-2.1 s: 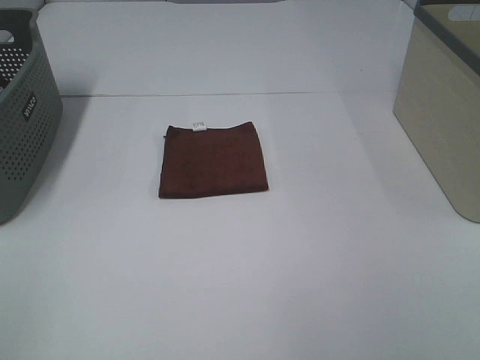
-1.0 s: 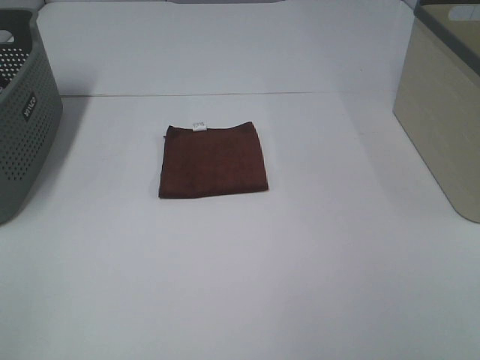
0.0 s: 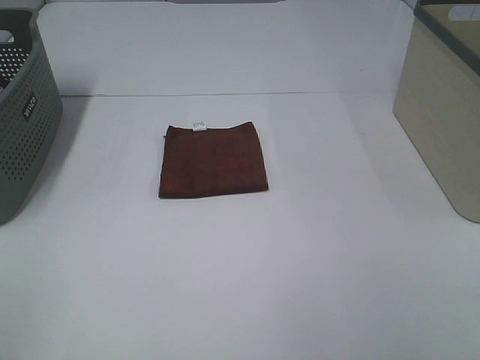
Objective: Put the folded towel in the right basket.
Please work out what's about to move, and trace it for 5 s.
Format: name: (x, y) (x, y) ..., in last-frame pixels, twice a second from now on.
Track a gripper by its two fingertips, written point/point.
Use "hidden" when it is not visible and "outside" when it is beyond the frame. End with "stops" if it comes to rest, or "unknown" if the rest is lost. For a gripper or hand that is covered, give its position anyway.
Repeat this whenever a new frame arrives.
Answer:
folded brown towel: (213, 161) (213, 161) (213, 161) (213, 161) (213, 161) (213, 161) (213, 161) (213, 161) (213, 161) (213, 161) (194, 162)
black robot gripper: outside outside outside outside outside outside (366, 100)/(415, 110) (314, 120)/(357, 130) (262, 140)/(300, 151) (242, 148)/(275, 163) (220, 155)/(244, 162)

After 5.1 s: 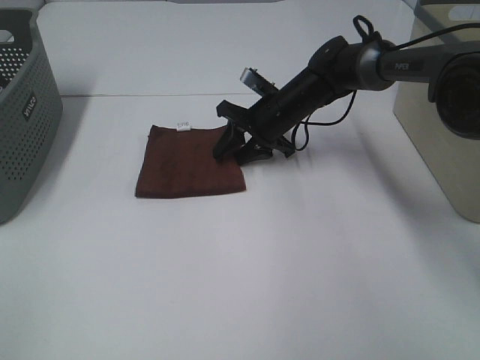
folded brown towel: (191, 162) (190, 164) (265, 106) (347, 44) (420, 28) (463, 31) hidden hidden hidden hidden hidden
black robot gripper: (217, 156)/(239, 162) (226, 158)/(229, 161) outside outside outside outside outside outside outside outside outside

